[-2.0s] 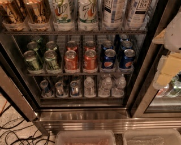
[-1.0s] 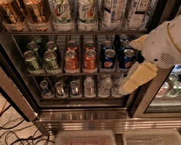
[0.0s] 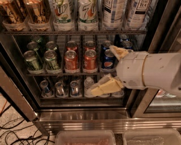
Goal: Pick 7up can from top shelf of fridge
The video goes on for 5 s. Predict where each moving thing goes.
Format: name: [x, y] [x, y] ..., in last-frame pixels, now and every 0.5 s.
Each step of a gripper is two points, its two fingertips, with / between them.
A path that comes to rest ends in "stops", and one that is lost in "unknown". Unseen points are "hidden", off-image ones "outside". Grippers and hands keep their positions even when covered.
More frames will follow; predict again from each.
robot gripper with yellow fingers: [87, 93]/[110, 47] [81, 91]/[105, 43] [76, 89]/[102, 40] [68, 79]/[95, 32] [60, 72]/[89, 28] [58, 71]/[88, 27] [57, 69]/[88, 27] [56, 66]/[89, 28] [54, 63]/[90, 28] [53, 60]/[92, 27] [50, 57]/[92, 27]

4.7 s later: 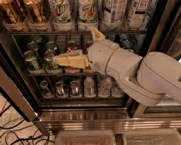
robot gripper with yellow fingers: [53, 59]/[92, 27] [50, 57]/[92, 27] [49, 55]/[92, 26] [48, 50]/[90, 24] [49, 45]/[85, 23] [49, 41]/[80, 23] [51, 39]/[78, 23] [53, 36]/[76, 22] [53, 34]/[77, 19] [52, 32]/[79, 16] [51, 30]/[76, 13]

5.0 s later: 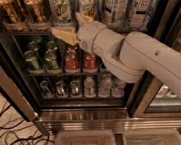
white 7up can: [63, 12] [63, 12] [63, 11] [62, 10] [61, 10] [61, 10] [61, 10] [61, 9] [61, 8] [60, 7] [60, 6]
robot gripper with yellow fingers: [51, 30]/[76, 13] [50, 28]/[75, 12] [49, 25]/[74, 10] [48, 23]/[72, 8] [46, 22]/[72, 7] [46, 21]/[71, 7] [46, 20]/[71, 7] [46, 18]/[72, 6] [49, 16]/[71, 7] [50, 14]/[71, 6] [50, 12]/[71, 4]

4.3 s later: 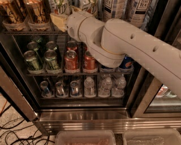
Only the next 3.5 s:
white 7up can: [61, 8] [60, 7] [60, 5] [60, 4] [61, 5] [62, 8] [64, 14] [66, 22]
robot gripper with yellow fingers: [51, 14]/[71, 7] [50, 13]/[71, 4] [49, 11]/[70, 2] [49, 10]/[71, 0] [50, 10]/[72, 0] [51, 12]/[74, 2] [53, 21]/[75, 8] [55, 32]/[77, 16]

